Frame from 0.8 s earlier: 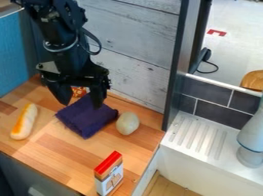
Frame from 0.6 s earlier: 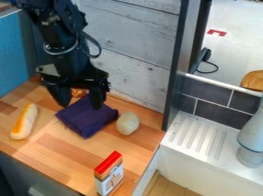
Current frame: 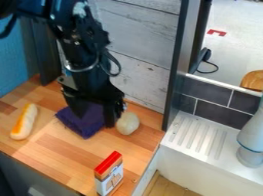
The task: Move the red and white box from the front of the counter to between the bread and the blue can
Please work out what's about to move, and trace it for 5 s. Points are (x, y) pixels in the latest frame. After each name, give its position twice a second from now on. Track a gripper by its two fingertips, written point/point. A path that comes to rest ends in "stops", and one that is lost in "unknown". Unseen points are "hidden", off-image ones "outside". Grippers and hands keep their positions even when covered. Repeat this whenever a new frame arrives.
red and white box: (109, 175) (109, 175) (109, 175) (109, 175) (104, 158) (97, 137) (88, 119) (77, 103) (63, 92) (47, 88) (42, 90)
black robot gripper: (80, 117)/(110, 127) (86, 136)/(113, 152) (90, 147)/(116, 164) (94, 159)/(119, 177) (91, 146)/(111, 160) (85, 127)/(101, 136) (77, 110)/(90, 115) (66, 96)/(80, 99) (53, 86)/(67, 87) (37, 80)/(51, 81) (32, 83)/(46, 84)

